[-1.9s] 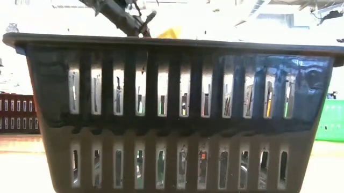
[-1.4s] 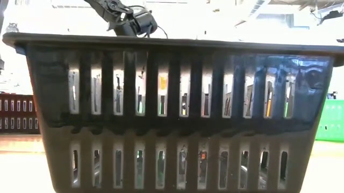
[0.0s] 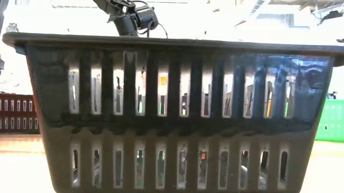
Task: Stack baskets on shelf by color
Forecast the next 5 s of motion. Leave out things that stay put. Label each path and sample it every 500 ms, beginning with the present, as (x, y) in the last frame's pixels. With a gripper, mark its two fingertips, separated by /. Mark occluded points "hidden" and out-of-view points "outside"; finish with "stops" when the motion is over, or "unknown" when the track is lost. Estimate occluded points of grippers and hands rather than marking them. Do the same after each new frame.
small orange basket: (160, 77) (160, 77) (160, 88) (159, 91) (161, 93) stops
robot's left gripper: (147, 80)/(147, 80) (148, 81)/(148, 81) (148, 98)/(148, 98) (144, 99)/(144, 99) (144, 99)/(144, 99) (149, 97)/(156, 95) (149, 83)/(158, 80) (151, 48)/(158, 45) (121, 17)/(128, 15) (125, 18)/(132, 16) (126, 45)/(135, 45)

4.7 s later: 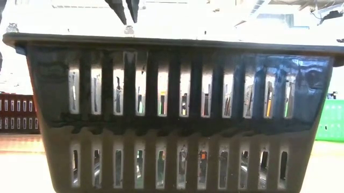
small green basket: (149, 137) (149, 137) (149, 137) (149, 137) (149, 137) (149, 137) (149, 137) (149, 137) (149, 137) (141, 54) (136, 51)
robot's left gripper: (126, 26)/(134, 24) (123, 58)/(133, 60) (123, 54)/(132, 55) (97, 28)/(105, 27) (106, 57)/(116, 52) (101, 87)/(113, 85) (110, 96)/(121, 93) (108, 108)/(119, 107) (121, 109)/(122, 109) (135, 33)/(135, 33) (125, 39)/(125, 39)

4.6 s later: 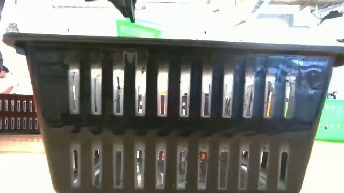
small orange basket: (162, 95) (162, 95) (162, 95) (165, 95) (168, 95) (171, 95) stops
small green basket: (139, 35) (135, 55) (131, 75) (131, 81) (131, 82) (131, 84) stops
robot's left gripper: (132, 25)/(132, 25) (122, 44)/(122, 44) (123, 60)/(123, 60) (123, 70)/(123, 70) (129, 78)/(129, 78) (128, 79)/(128, 79) stops

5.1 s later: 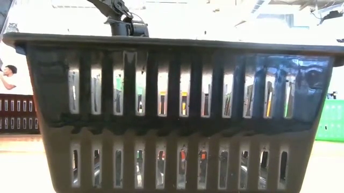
small green basket: (131, 87) (133, 95) stops
robot's left gripper: (125, 83)/(125, 83) (126, 91)/(126, 91) (124, 91)/(128, 91) (135, 75)/(142, 74) outside outside (89, 38)/(96, 38) (93, 48)/(96, 48) (107, 46)/(110, 45) stops
robot's right gripper: outside outside outside outside outside outside outside (302, 19)/(302, 19) (306, 27)/(309, 27) (250, 32)/(253, 33) (238, 68)/(251, 68)

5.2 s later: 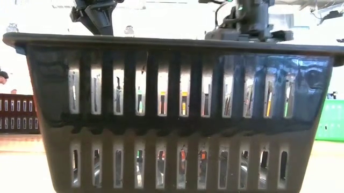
small yellow basket: (236, 131) (236, 131) (236, 131) (226, 109) (212, 75) (192, 32) (177, 60) (173, 78) (174, 83) stops
robot's right gripper: (243, 83)/(258, 80) (238, 99)/(253, 97) (237, 118)/(253, 116) (244, 117)/(245, 117) (211, 73)/(212, 74) (200, 25)/(200, 25) (182, 56)/(183, 56) (181, 75)/(181, 75) (184, 77)/(185, 77) stops

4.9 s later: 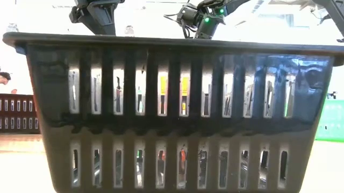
robot's right gripper: (184, 77)/(184, 77) (185, 77)/(185, 77) (181, 87)/(181, 87) (178, 84)/(182, 85) (170, 60)/(176, 63) (184, 17)/(188, 21) outside outside outside (224, 36)/(264, 47) (210, 65)/(255, 71)

